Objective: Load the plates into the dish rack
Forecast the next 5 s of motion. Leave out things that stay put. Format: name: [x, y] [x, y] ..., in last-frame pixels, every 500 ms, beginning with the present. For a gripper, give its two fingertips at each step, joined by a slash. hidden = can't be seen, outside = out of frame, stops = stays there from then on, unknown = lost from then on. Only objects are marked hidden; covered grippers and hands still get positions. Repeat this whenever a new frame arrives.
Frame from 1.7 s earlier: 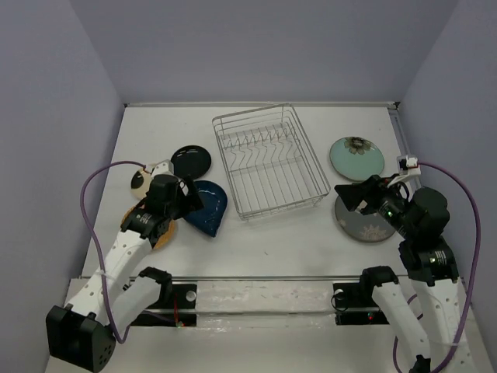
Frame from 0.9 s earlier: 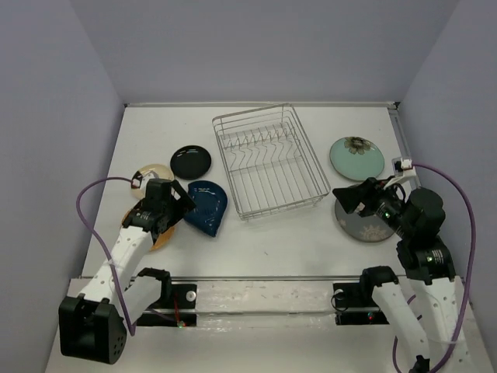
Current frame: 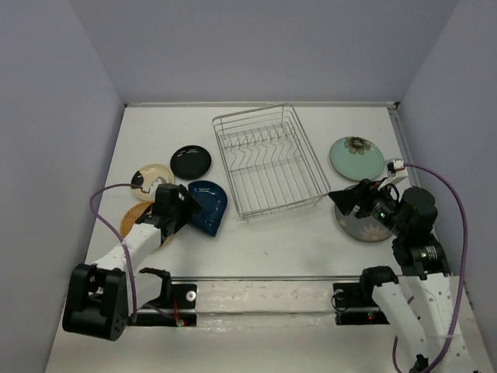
dark blue leaf-shaped plate: [205, 207] [196, 194] [187, 182] [180, 166] [205, 164] [230, 163] [260, 151] [296, 120] [298, 122] [297, 128] [291, 134]
robot's left gripper: [185, 219]/[200, 205] [195, 207]/[195, 207] [180, 204]/[181, 203] [162, 171]/[162, 171] [209, 177]/[209, 177] [212, 179]/[216, 176] [192, 165]/[211, 166] [187, 178]/[210, 182] stops
robot's right gripper: [329, 192]/[342, 191] [328, 193]/[341, 191] [323, 192]/[335, 191] [303, 181]/[313, 178] [248, 178]/[260, 170] [246, 170]/[247, 170] [281, 132]/[285, 131] [307, 112]/[311, 111] [309, 113]/[313, 112] [304, 119]/[308, 118] [298, 129]/[302, 128]

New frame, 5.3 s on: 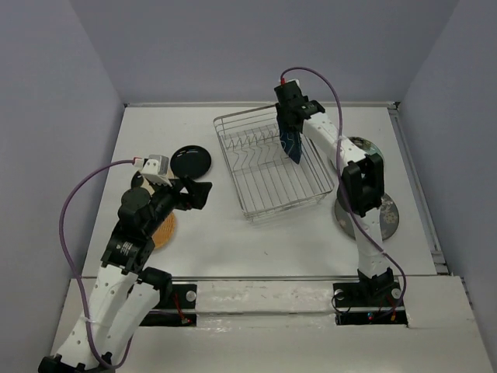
light green flower plate: [356, 159] [356, 159] [356, 159] [356, 158] [356, 156] [356, 153] [343, 102] [298, 83] [277, 104] [281, 116] [280, 128]
robot's left gripper: [187, 180]/[210, 182] [185, 180]/[209, 182] [189, 181]/[212, 186] [194, 184]/[217, 191] stops
robot's right gripper: [291, 127]/[306, 123] [316, 114]/[335, 116] [380, 153]/[387, 165] [379, 164]/[383, 175] [371, 163]/[373, 169] [373, 163]/[373, 163] [379, 96]/[379, 96] [320, 78]/[320, 78] [294, 95]/[294, 95] [296, 99]/[296, 99] [294, 115]/[294, 115]

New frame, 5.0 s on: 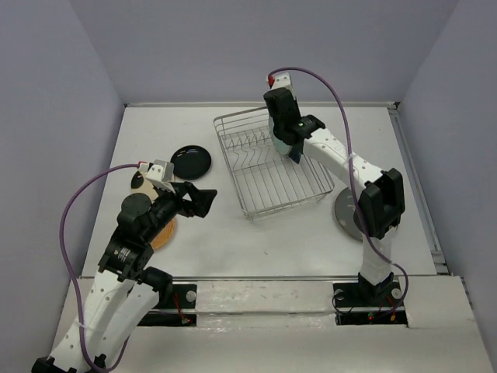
gray reindeer plate: [367, 213] [367, 213] [367, 213] [366, 210] [363, 198] [360, 186] [359, 183] [359, 183] [361, 178] [356, 148] [320, 98]
robot's left gripper: [192, 184]/[216, 190] [192, 184]/[216, 190] [194, 184]/[217, 191] [196, 187]/[219, 197] stops
robot's right gripper: [294, 115]/[294, 115] [293, 125]/[297, 125] [311, 124]/[332, 128] [363, 195]/[363, 195] [360, 193]/[360, 193] [356, 163]/[356, 163] [378, 184]/[386, 199] [372, 194]/[373, 206] [365, 198]/[365, 198] [398, 162]/[398, 162] [341, 113]/[341, 113]

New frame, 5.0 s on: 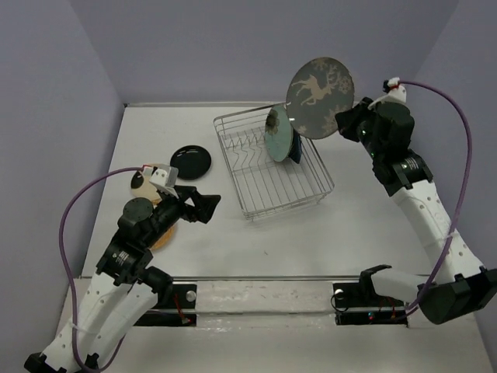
gray reindeer plate: [320, 98] [283, 99] [277, 115] [273, 126] [271, 132] stops
robot's left gripper: [197, 187]/[220, 195] [195, 187]/[219, 194] [194, 186]/[218, 193] [192, 185]/[216, 191] [185, 185]/[210, 185] [181, 184]/[204, 180] [191, 186]/[201, 173] [188, 187]/[194, 172] [191, 181]/[194, 173] [191, 173]/[192, 172] [188, 172]/[188, 172]
robot's right gripper: [341, 113]/[341, 113] [298, 109]/[298, 109] [290, 118]/[290, 118] [284, 131]/[284, 131] [278, 136]/[282, 135] [271, 126]/[285, 125] [269, 152]/[281, 149] [267, 146]/[277, 141] stops

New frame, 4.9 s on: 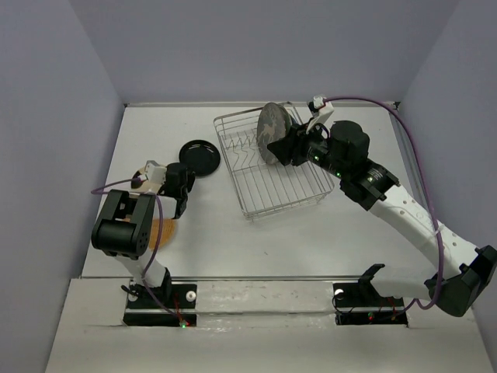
small black plate: [200, 158] [192, 157] [185, 150] [205, 158] [179, 211] [175, 218] [173, 216] [172, 216] [172, 214] [180, 205] [192, 199]
robot's left gripper: [189, 171]/[189, 171] [180, 171]/[180, 171] [165, 163]/[165, 163] [180, 165]/[180, 165] [197, 171]/[197, 171] [177, 185]/[185, 179] [152, 142]/[176, 137] [151, 152]/[177, 149] [157, 153]/[183, 152] stops
robot's right gripper: [267, 145]/[276, 140] [264, 147]/[273, 142] [247, 159]/[261, 151] [239, 168]/[254, 159] [236, 170]/[252, 163] [237, 171]/[244, 167] [197, 227]/[204, 205] [194, 241]/[198, 217] [175, 231]/[181, 209] [179, 222]/[183, 212] [189, 211]/[193, 204]

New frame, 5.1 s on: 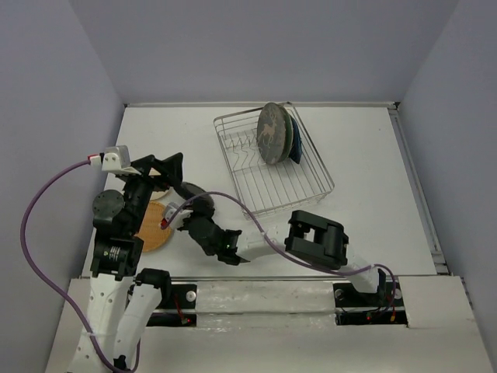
small black plate: [194, 197] [196, 188] [233, 156] [262, 140] stops
robot's left gripper: [153, 154]/[180, 152] [153, 154]/[180, 152] [153, 154]/[179, 152] [155, 156]/[182, 154] [156, 156]/[182, 154] [156, 157]/[182, 154] [156, 157]/[182, 154] [153, 157]/[180, 153] [150, 168]/[175, 159] [130, 188]/[149, 174] [124, 202]/[137, 187]
robot's right gripper: [192, 199]/[192, 199] [197, 185]/[197, 185] [253, 125]/[253, 125] [275, 119]/[275, 119] [271, 128]/[271, 128] [276, 122]/[276, 122] [280, 121]/[280, 121] [264, 134]/[278, 132] [271, 131]/[287, 127] [277, 168]/[290, 164] [275, 168]/[287, 164]

